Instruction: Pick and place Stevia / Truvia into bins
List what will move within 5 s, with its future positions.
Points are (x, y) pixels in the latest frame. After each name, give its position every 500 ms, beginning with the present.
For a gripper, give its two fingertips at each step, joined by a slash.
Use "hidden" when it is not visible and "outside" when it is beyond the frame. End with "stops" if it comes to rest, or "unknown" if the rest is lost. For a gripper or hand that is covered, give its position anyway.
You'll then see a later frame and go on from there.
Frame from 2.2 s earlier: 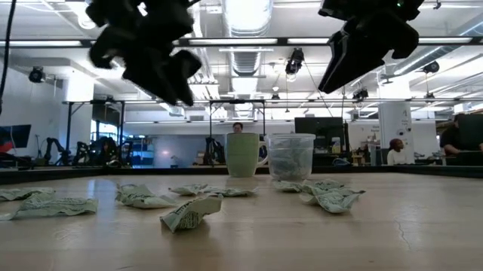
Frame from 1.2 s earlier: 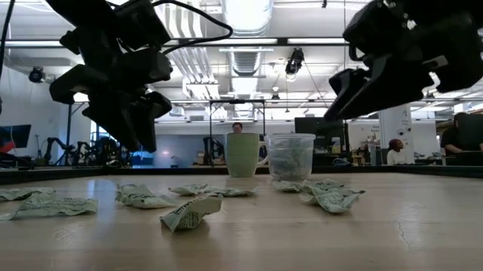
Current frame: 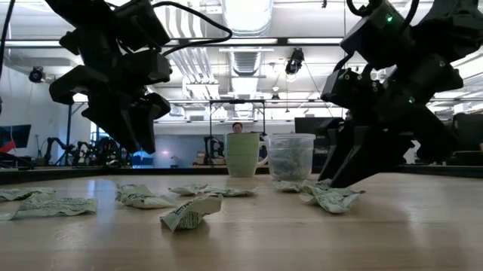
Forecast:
green sweetener packet: (322, 185) (313, 164) (303, 137) (289, 101) (285, 119) (281, 129) (286, 140) (288, 144) stops
green sweetener packet: (132, 191) (132, 191) (132, 191) (132, 191) (132, 191) (132, 191) (132, 191) (132, 191) (135, 191) (139, 190) (155, 181)
robot's left gripper: (150, 151)/(135, 151) (149, 152)/(134, 151) (150, 152)/(135, 151) (150, 152)/(136, 151) (151, 151)/(137, 151) (151, 151)/(136, 151) (151, 153)/(137, 152) (142, 165)/(122, 163) (142, 195)/(120, 195) (141, 194)/(125, 194) (158, 184)/(154, 185)
robot's right gripper: (331, 189)/(321, 184) (330, 187)/(327, 186) (306, 124)/(305, 124) (299, 104)/(300, 103) (293, 122)/(293, 122) (290, 128)/(290, 127) (292, 117)/(295, 112) (306, 70)/(305, 68) (315, 50)/(313, 50) stops

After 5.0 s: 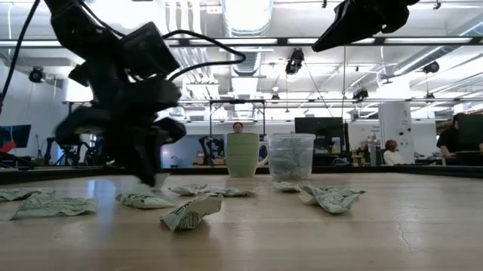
green sweetener packet: (155, 181) (234, 102) (265, 102) (286, 118) (291, 132) (290, 136) (291, 138) (291, 138) hidden hidden hidden
robot's left gripper: (158, 184)/(154, 185) (236, 108)/(235, 109) (261, 101)/(262, 102) (288, 130)/(288, 131) (286, 127)/(288, 130) (275, 118)/(277, 126) (227, 100)/(221, 103) (178, 114)/(166, 118) (171, 95)/(160, 97) (169, 102)/(157, 104) (168, 103)/(157, 104)
robot's right gripper: (315, 50)/(314, 50) (315, 50)/(314, 50) (317, 52)/(316, 52) (318, 54)/(317, 53) (319, 55)/(317, 54) (321, 58)/(320, 58) (324, 75)/(320, 76) (294, 124)/(290, 122) (289, 165)/(280, 163) (289, 178)/(276, 174) (290, 193)/(278, 188)

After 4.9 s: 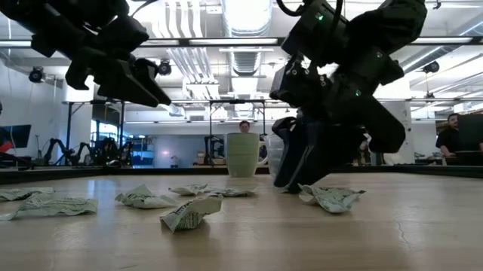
green sweetener packet: hidden hidden (291, 138) (291, 138) (291, 138) (291, 142) (291, 147) stops
green sweetener packet: (289, 187) (283, 186) (272, 122) (277, 107) (284, 124) (289, 134) (292, 143) stops
robot's left gripper: (168, 103)/(157, 104) (168, 103)/(157, 104) (170, 99)/(159, 100) (175, 91)/(165, 93) (176, 90)/(166, 93) (176, 90)/(166, 93) (176, 90)/(166, 93) (176, 90)/(166, 93) (176, 91)/(166, 94) (170, 96)/(156, 95) (101, 155)/(78, 147)
robot's right gripper: (290, 194)/(278, 189) (286, 188)/(281, 186) (268, 125)/(267, 125) (273, 96)/(273, 96) (280, 124)/(280, 124) (285, 134)/(285, 134) (288, 144)/(288, 144) (284, 142)/(284, 142) (282, 127)/(283, 128) (288, 114)/(288, 116) (297, 111)/(293, 113)

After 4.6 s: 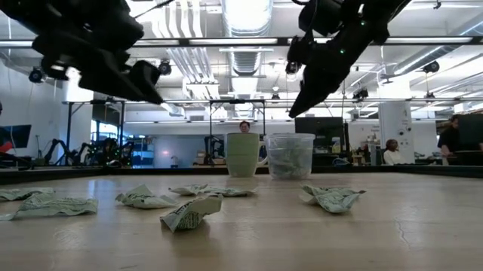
green sweetener packet: (24, 193) (24, 193) (24, 193) (23, 194) (22, 193) (21, 190) (83, 162) (167, 129) (238, 105) (289, 118) (284, 128)
robot's left gripper: (160, 102)/(142, 99) (92, 162)/(68, 154) (59, 190)/(27, 185) (51, 192)/(11, 185) (44, 202)/(11, 198) (33, 199)/(25, 198) (90, 168)/(90, 168) (198, 101)/(198, 101) (245, 94)/(245, 94) (290, 114)/(290, 114) (285, 125)/(285, 125)
robot's right gripper: (291, 114)/(291, 116) (297, 111)/(293, 113) (298, 111)/(294, 113) (298, 112)/(295, 114) (300, 115)/(297, 117) (301, 115)/(297, 117) (300, 115)/(297, 117) (301, 102)/(297, 104) (321, 77)/(320, 78) (331, 82)/(329, 82) (332, 83)/(331, 84)

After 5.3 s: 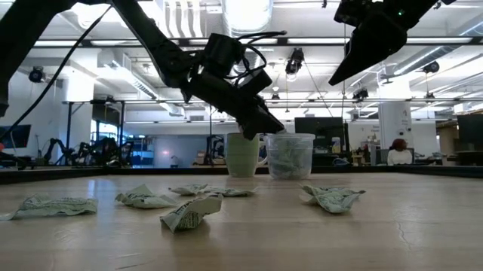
green sweetener packet: (326, 194) (326, 194) (326, 194) (326, 194) (326, 194) (326, 194) (327, 192) (323, 172) (310, 148) (291, 131) (278, 129)
robot's left gripper: (282, 127)/(283, 131) (274, 118)/(277, 125) (252, 95)/(253, 99) (195, 99)/(189, 102) (157, 118)/(148, 120) (154, 117)/(145, 118) (153, 122)/(144, 123) (153, 123)/(144, 124) (157, 116)/(148, 119) (163, 107)/(155, 109) (163, 108)/(154, 110)
robot's right gripper: (332, 84)/(331, 84) (330, 85)/(329, 85) (302, 87)/(303, 86) (309, 111)/(303, 112) (324, 148)/(312, 150) (334, 164)/(319, 167) (340, 191)/(327, 191) (339, 189)/(339, 189) (296, 106)/(296, 106) (287, 106)/(287, 106) (284, 129)/(284, 129)

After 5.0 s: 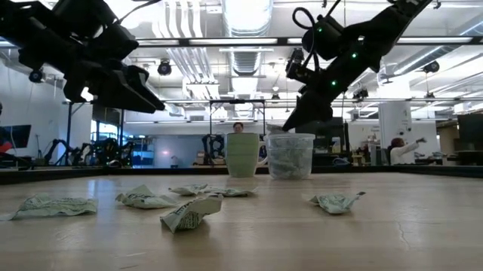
green sweetener packet: (278, 129) (284, 137) (287, 140) stops
green sweetener packet: (188, 190) (188, 190) (188, 190) (188, 190) (188, 190) (189, 190) (189, 190) (189, 190) (193, 191) (195, 191) (199, 191)
robot's left gripper: (163, 108)/(154, 110) (162, 109)/(153, 112) (162, 110)/(153, 112) (161, 111)/(152, 114) (163, 132)/(146, 132) (191, 177)/(172, 178) (200, 191)/(180, 192) (190, 190)/(171, 193) (197, 183)/(179, 185) (201, 191)/(183, 195) (204, 193)/(186, 196)
robot's right gripper: (284, 129)/(284, 129) (290, 138)/(290, 138) (289, 139)/(289, 138) (299, 116)/(298, 115) (313, 86)/(308, 88) (320, 84)/(315, 86) (321, 85)/(316, 87) (323, 89)/(319, 90) (322, 89)/(319, 90) (323, 90)/(319, 91) (324, 93)/(321, 94)

